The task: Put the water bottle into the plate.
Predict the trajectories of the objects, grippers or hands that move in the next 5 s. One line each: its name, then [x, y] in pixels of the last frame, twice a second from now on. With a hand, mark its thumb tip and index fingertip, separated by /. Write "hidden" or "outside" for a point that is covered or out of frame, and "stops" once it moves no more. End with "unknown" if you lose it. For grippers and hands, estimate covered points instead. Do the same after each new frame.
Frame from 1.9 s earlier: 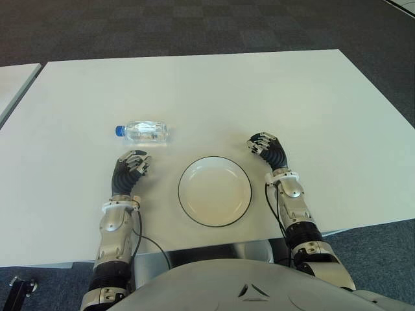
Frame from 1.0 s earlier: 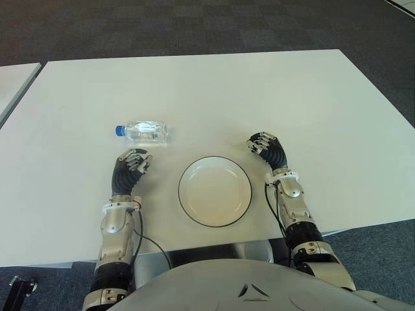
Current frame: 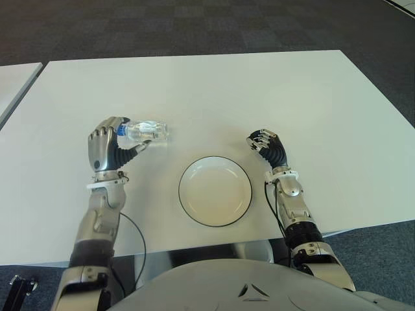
left robot hand: [150, 141]/[128, 121] [153, 134]/[129, 112] [156, 131]/[130, 108] [156, 134]/[132, 112] [158, 136]/[136, 113] [161, 137]/[139, 113] [161, 138]/[141, 116] [161, 139]/[143, 119] [161, 139]/[143, 121] [160, 138]/[142, 122] [159, 136]/[140, 122]

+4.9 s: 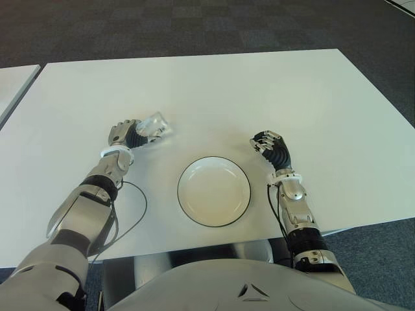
clear water bottle with blue cap: [146, 128] [143, 125] [146, 120] [157, 114] [178, 118] [198, 135] [209, 158] [215, 176] [216, 186] stops
left robot hand: [160, 137]/[141, 122] [158, 132]/[136, 121] [162, 128]/[139, 118] [174, 123]/[149, 109] [194, 131]/[169, 110] [212, 152]/[191, 122] [219, 175]/[206, 142] [221, 193]/[214, 159] [220, 201]/[216, 169] [219, 202]/[215, 170] [218, 201]/[219, 165]

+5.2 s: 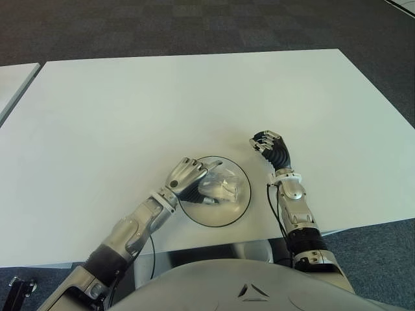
clear water bottle with blue cap: [213, 185] [211, 184] [210, 184] [210, 183] [209, 179] [208, 172] [206, 167] [206, 168] [206, 171] [204, 185] [203, 196]
left robot hand: [217, 201]/[221, 162] [216, 200]/[220, 159] [215, 201]/[220, 159] [215, 200]/[220, 157] [216, 196]/[219, 153] [216, 189]/[218, 147] [215, 184]/[215, 141] [216, 182]/[216, 139] [218, 179]/[217, 137] [220, 178]/[220, 137] [222, 181]/[224, 139]
right robot hand: [250, 140]/[254, 137] [250, 138]/[254, 135] [250, 138]/[254, 135] [248, 138]/[252, 136] [247, 135]/[250, 132] [247, 130]/[250, 126] [247, 123]/[251, 120] [246, 117]/[250, 115] [245, 115]/[249, 112] [246, 111]/[250, 108] [248, 108]/[252, 105]

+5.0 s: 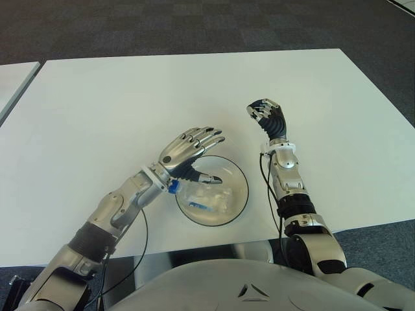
left robot hand: [222, 181]/[224, 139] [220, 179]/[224, 135] [211, 163]/[209, 118] [174, 131]/[157, 95] [142, 117]/[117, 96] [139, 120]/[118, 106] [141, 125]/[128, 116] [146, 129]/[137, 121] [151, 133]/[144, 124] [155, 134]/[148, 125] [156, 133]/[151, 124]
right robot hand: [248, 108]/[252, 105] [250, 105]/[254, 102] [254, 103]/[258, 100] [254, 104]/[258, 101] [254, 104]/[258, 101] [251, 104]/[255, 102] [254, 111]/[258, 109] [255, 116]/[260, 113] stops

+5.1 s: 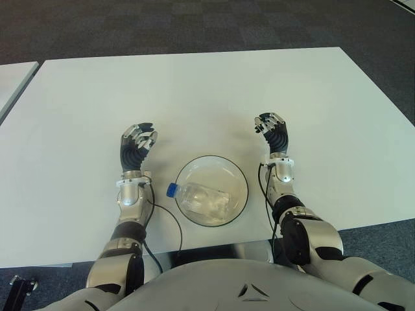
right robot hand: [255, 119]/[260, 116] [252, 117]/[256, 115] [250, 119]/[254, 116] [249, 118]/[253, 115] [250, 113]/[254, 111] [252, 111]/[256, 109] [253, 111]/[257, 109] [253, 112]/[257, 110] [253, 115]/[257, 112] [253, 120]/[257, 117] [251, 125]/[255, 122]

